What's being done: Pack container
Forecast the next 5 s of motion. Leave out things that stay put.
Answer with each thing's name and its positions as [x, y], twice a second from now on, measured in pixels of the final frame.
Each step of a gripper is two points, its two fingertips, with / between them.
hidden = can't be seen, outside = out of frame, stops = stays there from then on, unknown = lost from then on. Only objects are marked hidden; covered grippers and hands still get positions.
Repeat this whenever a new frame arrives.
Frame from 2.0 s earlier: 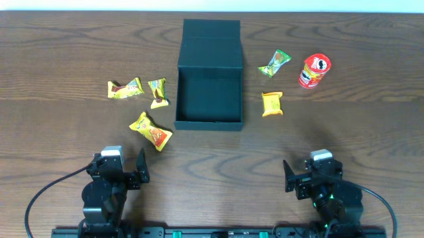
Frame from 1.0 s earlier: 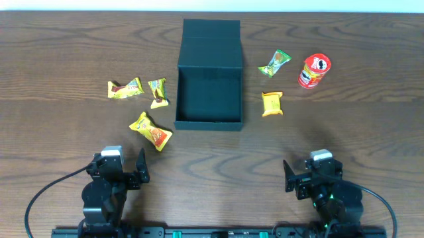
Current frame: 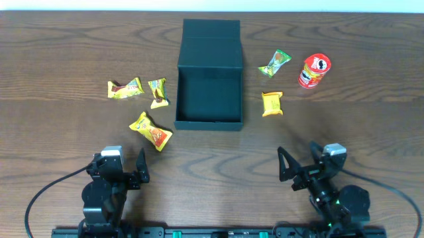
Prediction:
red Pringles can: [314, 71] [314, 71] [314, 71] [314, 71] [314, 71] [315, 71] [315, 71] [315, 72] [311, 72] [277, 54] [202, 56]
robot's right gripper: [281, 148]/[309, 144] [292, 136]/[309, 130] [292, 69]/[317, 78] [313, 32]/[341, 51] [304, 59]/[331, 76] [307, 61]/[333, 76] [304, 64]/[331, 79] [306, 66]/[327, 77] [307, 66]/[326, 76] [279, 31]/[291, 42] [187, 61]/[201, 64]

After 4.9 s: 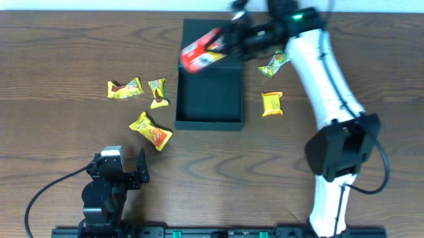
red Pringles can: [204, 50] [193, 77] [195, 83] [198, 88] [203, 87] [204, 87] [204, 87] [204, 87] [204, 87] [203, 87] [200, 88]
robot's right gripper: [198, 53]/[211, 57] [190, 70]/[203, 75] [196, 74]/[207, 86] [192, 72]/[207, 90] [204, 70]/[220, 89] [232, 85]/[232, 85] [232, 93]/[232, 93] [220, 91]/[220, 91] [224, 93]/[224, 93] [232, 86]/[232, 86] [222, 88]/[222, 88]

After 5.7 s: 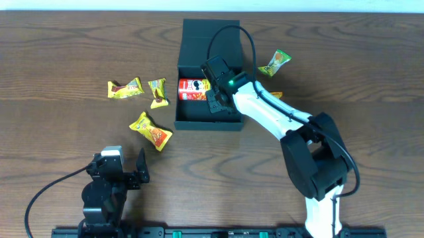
small square yellow packet: [272, 104] [272, 104] [272, 104] [272, 104] [272, 104] [272, 104] [272, 104] [272, 104] [272, 104] [271, 103] [252, 85]
robot's right gripper: [222, 101]/[222, 101] [204, 105]/[204, 105] [186, 110]/[186, 110] [186, 102]/[186, 102] [188, 96]/[188, 96] [186, 96]/[186, 96] [195, 72]/[195, 72] [256, 95]/[284, 94] [266, 103]/[290, 106] [261, 108]/[282, 110] [265, 108]/[277, 109]

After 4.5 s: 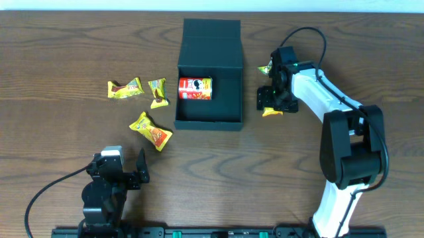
small square yellow packet: [272, 104] [253, 87] [234, 69] [221, 76] [223, 85] [224, 90] [224, 93] [222, 99] stops
robot's right gripper: [261, 107]/[282, 109] [265, 107]/[277, 108] [251, 71]/[263, 70] [217, 87]/[229, 86] [221, 92]/[232, 91] [227, 97]/[236, 90] [229, 98]/[236, 87] [230, 98]/[236, 83] [211, 95]/[211, 95] [219, 113]/[219, 113] [224, 115]/[224, 115]

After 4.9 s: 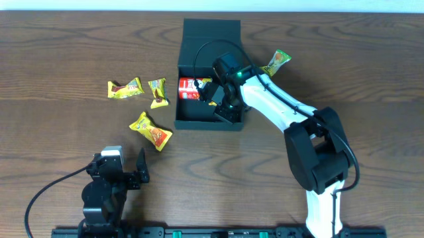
small square yellow packet: [222, 99] [223, 95] [224, 95] [224, 95] [224, 95] [224, 95] [224, 95] [224, 95] [224, 95] hidden [224, 87]
green snack packet: [275, 63] [275, 63] [275, 63] hidden [275, 63] [275, 63] [272, 62] [275, 56] hidden [225, 108] hidden
robot's right gripper: [224, 116]/[224, 116] [225, 105]/[225, 105] [227, 103]/[227, 103] [234, 44]/[234, 44] [269, 64]/[282, 68] [264, 59]/[278, 66] [268, 64]/[270, 65] [274, 58]/[274, 58] [230, 78]/[230, 78] [225, 111]/[225, 111] [230, 116]/[230, 116]

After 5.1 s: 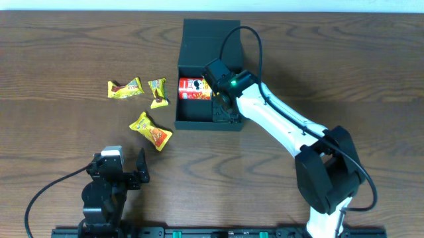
long yellow and orange packet: [151, 131] [151, 131] [151, 131] [151, 131] [151, 131] [151, 131] [151, 131] [151, 131] [149, 132] [145, 120] [164, 99]
robot's left gripper: [109, 151]/[142, 150] [109, 151]/[142, 150] [109, 151]/[142, 150] [109, 151]/[142, 150] [138, 157]/[161, 153] [146, 157]/[166, 151] [130, 136]/[158, 122] [139, 140]/[159, 125] [145, 139]/[156, 130] [143, 127]/[149, 123] [182, 95]/[189, 93]
robot's right gripper: [230, 115]/[230, 115] [232, 112]/[232, 112] [232, 105]/[232, 105] [278, 95]/[278, 95] [252, 131]/[280, 126] [247, 132]/[275, 126] [274, 119]/[304, 119] [275, 121]/[305, 121] [275, 121]/[305, 121] [292, 114]/[325, 115] [324, 120]/[360, 124]

